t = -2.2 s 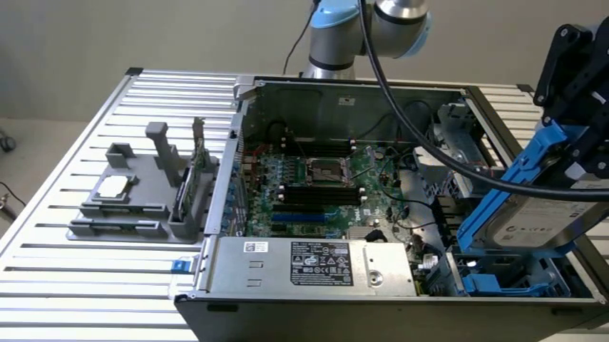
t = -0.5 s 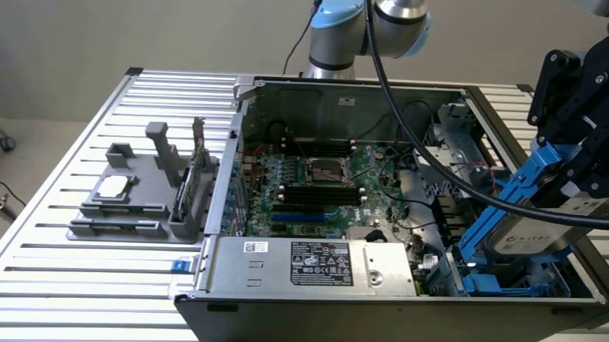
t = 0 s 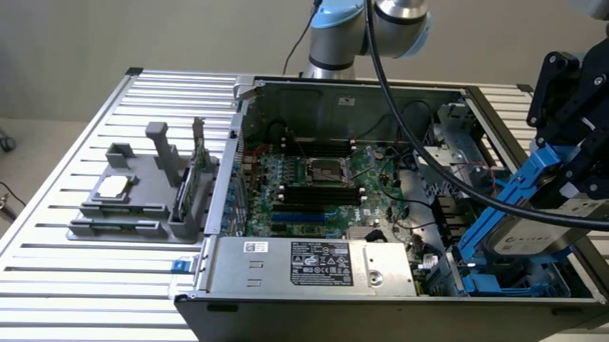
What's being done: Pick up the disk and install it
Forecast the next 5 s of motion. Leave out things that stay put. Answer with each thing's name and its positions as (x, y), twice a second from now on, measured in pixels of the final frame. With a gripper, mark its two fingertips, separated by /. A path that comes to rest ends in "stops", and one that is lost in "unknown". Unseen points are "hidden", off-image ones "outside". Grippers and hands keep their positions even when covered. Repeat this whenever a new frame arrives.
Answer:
hard drive in blue caddy: (537, 214) (536, 216) (534, 219) (532, 221) (531, 222) (529, 223) (528, 225) (526, 226) (524, 230) (521, 233) (519, 237)
gripper: (520, 193)/(533, 214) (519, 195)/(531, 216) (518, 197)/(531, 218) (516, 200)/(528, 220) (516, 201)/(528, 221) (513, 203)/(524, 223) (510, 202)/(521, 222) (508, 205)/(518, 224) (505, 208)/(516, 227) (502, 212)/(512, 231) (500, 216)/(510, 236)

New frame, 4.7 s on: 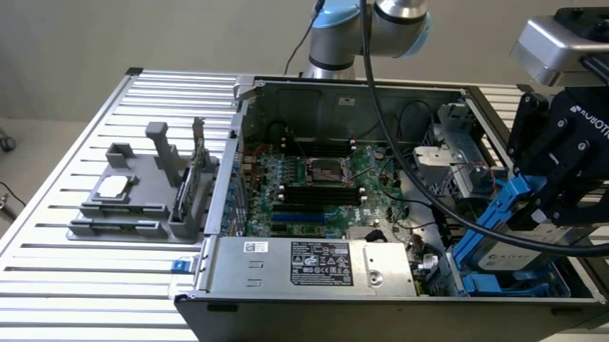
hard drive in blue caddy: (521, 235) (518, 239) (515, 244) stops
gripper: (501, 214)/(511, 233) (499, 218)/(509, 237) (496, 219)/(509, 244) (493, 220)/(510, 251) (491, 224)/(508, 255) (490, 226)/(506, 257) (493, 232)/(503, 252) (494, 233)/(505, 253) (496, 231)/(507, 251) stops

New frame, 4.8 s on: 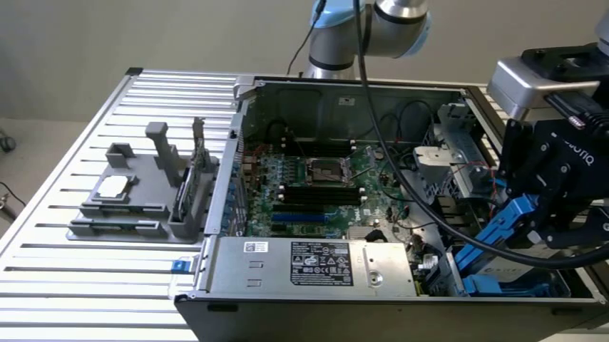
gripper: (499, 231)/(511, 251) (495, 230)/(507, 250) (494, 229)/(505, 248) (494, 228)/(506, 248) (493, 227)/(505, 247) (491, 226)/(503, 245) (493, 222)/(505, 241) (495, 220)/(507, 239) (497, 218)/(509, 237) (494, 216)/(505, 235) (491, 216)/(503, 234)

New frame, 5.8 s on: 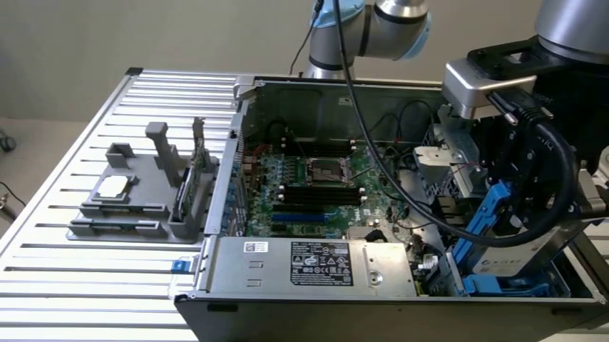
hard drive in blue caddy: (513, 236) (511, 237) (506, 243) (502, 248) (485, 270) (478, 279) stops
gripper: (488, 219)/(499, 237) (485, 220)/(496, 238) (483, 221)/(494, 240) (479, 219)/(494, 243) (479, 220)/(494, 245) (481, 222)/(496, 246) (483, 223)/(498, 247) (491, 222)/(507, 246) (501, 221)/(518, 245) (505, 219)/(522, 243) (506, 217)/(523, 241)

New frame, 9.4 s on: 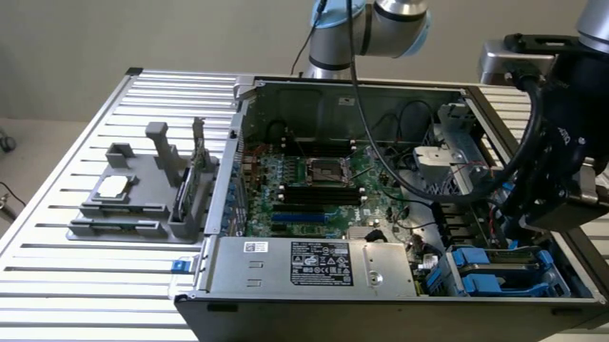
gripper: (505, 221)/(509, 243) (505, 222)/(506, 243) (504, 223)/(503, 243) (504, 223)/(499, 242) (503, 224)/(496, 241) (502, 224)/(492, 241) (500, 225)/(488, 239) (496, 220)/(483, 234) (494, 215)/(479, 228) stops

